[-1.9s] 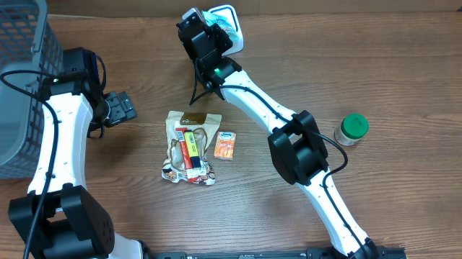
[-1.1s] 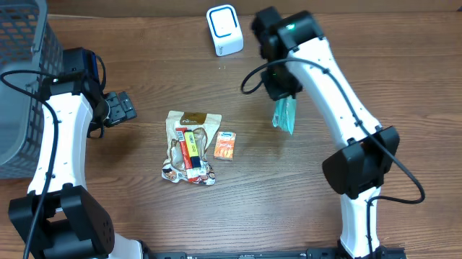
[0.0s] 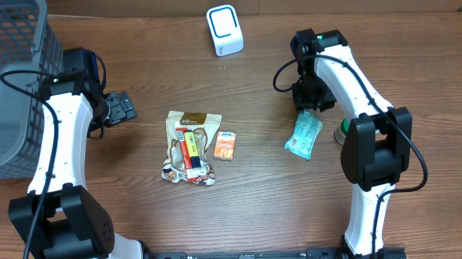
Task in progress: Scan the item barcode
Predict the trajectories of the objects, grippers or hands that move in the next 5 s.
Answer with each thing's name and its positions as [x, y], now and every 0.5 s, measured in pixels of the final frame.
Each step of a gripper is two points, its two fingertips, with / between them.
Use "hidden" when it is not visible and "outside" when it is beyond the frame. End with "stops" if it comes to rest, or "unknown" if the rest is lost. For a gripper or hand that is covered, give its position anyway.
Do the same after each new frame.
teal wipes packet: [304, 135] [313, 136] [323, 138] [330, 138] stops
orange tissue pack: [225, 145] [225, 145] [225, 145] [225, 145] [225, 145] [224, 146] [223, 148] [222, 149] [229, 142] [236, 135] [243, 129]
green-lidded jar: [352, 129] [355, 129] [358, 129] [360, 129] [361, 129] [361, 129] [361, 129] [361, 129] hidden hidden hidden
robot's right gripper: [304, 113]/[320, 111] [287, 115]/[302, 117] [280, 132]/[295, 133] [308, 137]/[323, 139] [256, 128]/[270, 131] [222, 139]/[236, 139] [228, 152]/[236, 153] [228, 151]/[228, 151] [239, 140]/[239, 140] [250, 135]/[250, 135] [249, 131]/[249, 131]

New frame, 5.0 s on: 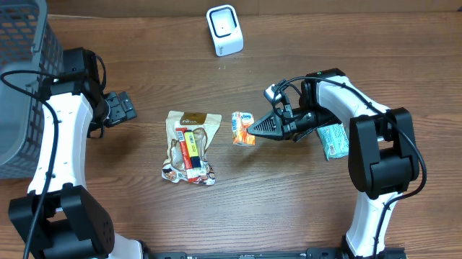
orange tissue pack: [243, 129] [243, 128] [258, 117] [276, 103] [281, 110] [282, 112] [285, 102] [274, 87] [267, 42] [261, 17] [248, 17]
robot's right gripper: [249, 131]/[249, 131] [249, 130]/[249, 130] [264, 120]/[264, 120] [283, 108]/[283, 108] [291, 117]/[291, 117] [289, 116]/[289, 116] [292, 105]/[292, 105] [282, 90]/[282, 90] [274, 64]/[274, 64] outside outside

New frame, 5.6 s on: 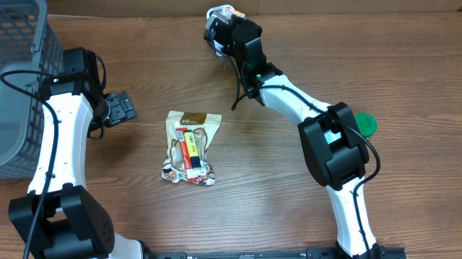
orange tissue pack: [232, 17] hidden [231, 18] hidden [311, 94] [322, 115] [330, 131] stops
robot's right gripper: [234, 18]/[234, 18] [230, 30]/[230, 30] [235, 15]/[235, 15] [255, 1]/[255, 1] [313, 90]/[313, 90] [329, 122]/[332, 122] [330, 125]/[339, 126] [305, 121]/[317, 122] [278, 122]/[289, 123] [242, 123]/[254, 123] [229, 123]/[240, 122]

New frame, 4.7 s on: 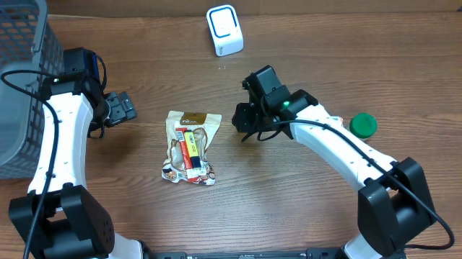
robot's right gripper: [234, 123]/[245, 123] [229, 121]/[240, 120] [230, 124]/[241, 123] [219, 128]/[230, 127] [199, 147]/[210, 145] [195, 159]/[207, 156] [193, 157]/[204, 155] [191, 165]/[201, 162] [193, 165]/[199, 163] [197, 162]/[202, 161] [196, 158]/[201, 156]

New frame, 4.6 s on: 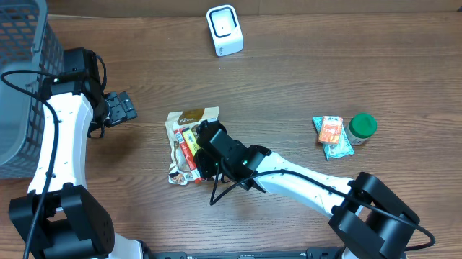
yellow highlighter: [193, 146] [192, 142] [194, 146] [197, 150] [197, 152] [197, 152] [197, 151] [201, 127] [218, 102] [230, 116] [241, 130]
robot's right gripper: [197, 161]/[202, 159] [196, 158]/[201, 156] [196, 157]/[201, 154] [200, 164]/[206, 162] [198, 165]/[207, 161] [200, 166]/[209, 162] [202, 165]/[207, 163] [212, 145]/[217, 142] [228, 124]/[234, 120] [246, 141]/[251, 137] [248, 143]/[264, 136]

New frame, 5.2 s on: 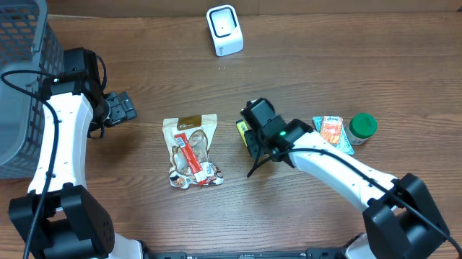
yellow highlighter: [246, 136] [247, 137] [248, 135] [241, 127] [227, 71] [224, 14] hidden [222, 14] [224, 20] hidden hidden
robot's right gripper: [253, 141]/[266, 136] [252, 155]/[261, 151] [253, 153]/[257, 151] [248, 149]/[253, 148] [234, 99]/[239, 97] [229, 33]/[234, 31] [230, 25]/[234, 23] [232, 38]/[236, 36] [236, 47]/[239, 46] [247, 37]/[250, 35] [295, 76]/[299, 75]

